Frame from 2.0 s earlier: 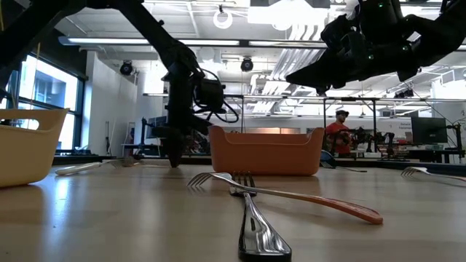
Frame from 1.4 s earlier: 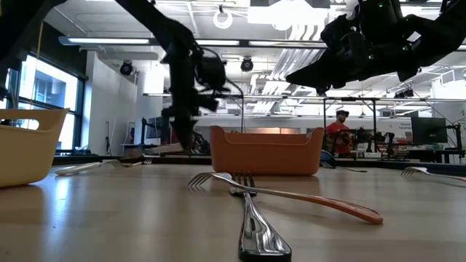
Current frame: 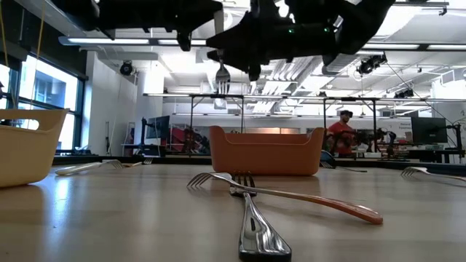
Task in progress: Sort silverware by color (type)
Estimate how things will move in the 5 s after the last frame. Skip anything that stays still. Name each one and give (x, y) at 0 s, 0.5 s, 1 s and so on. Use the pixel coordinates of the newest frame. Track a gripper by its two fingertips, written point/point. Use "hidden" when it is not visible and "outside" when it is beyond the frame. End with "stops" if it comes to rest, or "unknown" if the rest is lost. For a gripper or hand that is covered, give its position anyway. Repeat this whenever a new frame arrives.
white-handled fork: (221, 49) (233, 45) (349, 36) (453, 31) hidden hidden hidden hidden hidden hidden hidden
orange-handled fork: (287, 195) (287, 195) (287, 195) (287, 195) (287, 195) (287, 195) (287, 195) (289, 194) (293, 191) (295, 163) (284, 127)
robot's left gripper: (222, 8)/(222, 7) (221, 15)/(218, 4) (201, 41)/(198, 33) (198, 49)/(195, 42) (198, 53)/(196, 47) (198, 57)/(197, 51) (198, 59)/(197, 55) (197, 63)/(197, 60) stops
robot's right gripper: (206, 44)/(207, 54) (215, 44)/(215, 45) (327, 16)/(327, 17) outside outside outside (351, 81)/(352, 85) (267, 157)/(278, 164) (278, 218)/(285, 213) (293, 192)/(293, 191) (283, 105)/(283, 105)

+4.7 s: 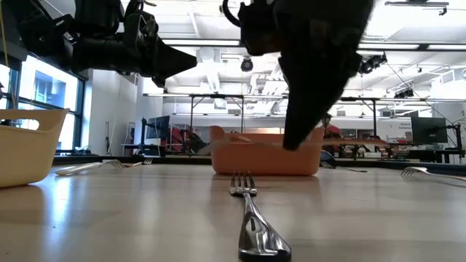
orange-handled fork: (297, 144) (275, 116) (269, 131) (268, 145) (267, 147) hidden hidden hidden hidden hidden hidden
orange basket: (267, 153) (267, 153) (267, 153) (267, 153) (267, 153) (267, 153) (267, 153) (267, 153) (261, 140) (263, 151) (264, 153)
robot's left gripper: (197, 63)/(197, 61) (197, 64)/(196, 62) (196, 70)/(195, 68) (196, 71)/(195, 69) (196, 71)/(195, 69) (196, 71)/(195, 69) (194, 84)/(194, 82) (192, 93)/(192, 91) (189, 99)/(190, 98) stops
robot's right gripper: (288, 150)/(288, 150) (276, 106)/(276, 106) (266, 132)/(266, 132) (266, 149)/(266, 149) (261, 148)/(261, 148) (262, 124)/(262, 125) (267, 118)/(268, 118) (263, 145)/(263, 146) (260, 164)/(264, 164) (265, 161)/(267, 161) (262, 153)/(265, 153)

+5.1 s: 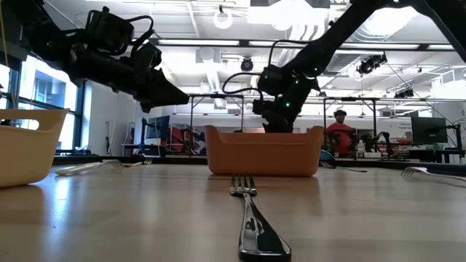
orange basket: (264, 153) (253, 153) (253, 153) (253, 153) (253, 153) (253, 153) (255, 149) (258, 144) (258, 148) (256, 151) (254, 153)
robot's right gripper: (262, 154)/(264, 155) (262, 167)/(264, 167) (265, 151)/(265, 151) (258, 152)/(259, 152) (256, 167)/(258, 168) (259, 158)/(259, 158) (255, 152)/(256, 153) (259, 169)/(261, 169) (259, 159)/(259, 159) (256, 151)/(256, 151) (256, 157)/(258, 157)

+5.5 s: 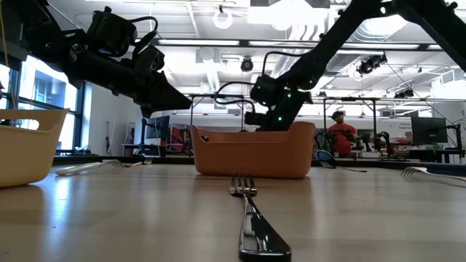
black fork: hidden hidden (257, 130) (246, 58) (244, 33) (244, 38) (243, 38) (223, 30) (131, 25) (44, 13) (17, 56)
robot's left gripper: (191, 106)/(191, 104) (191, 106)/(191, 104) (195, 92)/(195, 89) (212, 58)/(212, 51) (238, 36)/(239, 23) (240, 20)/(240, 7) (243, 10)/(243, 6) outside outside outside outside
robot's right gripper: (253, 167)/(255, 167) (259, 164)/(259, 164) (255, 130)/(255, 130) (242, 52)/(242, 52) (240, 28)/(240, 28) (239, 34)/(239, 34) (239, 36)/(239, 36) (239, 46)/(239, 51) (243, 77)/(243, 77) (246, 87)/(246, 87) (246, 88)/(246, 88)

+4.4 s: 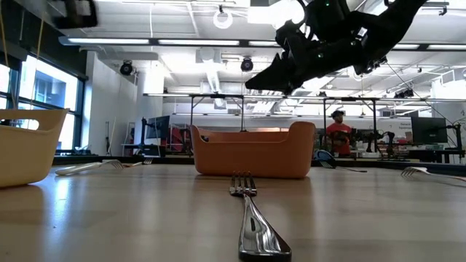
black fork: (49, 4) (22, 47) (6, 73) hidden hidden hidden hidden hidden hidden hidden hidden
robot's left gripper: outside outside outside (92, 26)/(91, 24) (189, 61)/(189, 61) (195, 37)/(195, 37) (180, 5)/(180, 5) (179, 26)/(179, 26) (177, 50)/(177, 50) stops
robot's right gripper: (245, 86)/(245, 86) (246, 88)/(246, 88) (246, 88)/(246, 88) (245, 83)/(245, 83) (251, 90)/(251, 90) (257, 93)/(257, 93) (258, 62)/(260, 63) (253, 105)/(262, 109) (245, 149)/(254, 153) (261, 166)/(271, 168) (254, 162)/(263, 164)

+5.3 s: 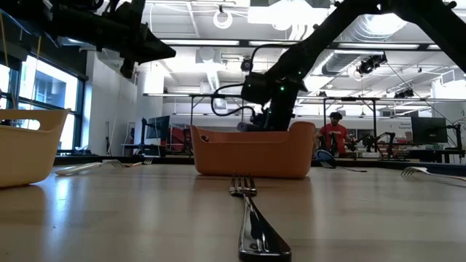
robot's left gripper: (176, 54)/(176, 54) (175, 53)/(175, 53) (171, 63)/(171, 63) (170, 70)/(170, 70) (174, 80)/(174, 80) (175, 80)/(175, 80) (175, 79)/(175, 79) (175, 79)/(175, 79) (174, 83)/(174, 83) (155, 113)/(155, 113) (139, 127)/(144, 124)
robot's right gripper: (264, 169)/(270, 170) (274, 150)/(275, 150) (319, 75)/(320, 76) outside outside outside outside outside outside outside (339, 83)/(339, 83)

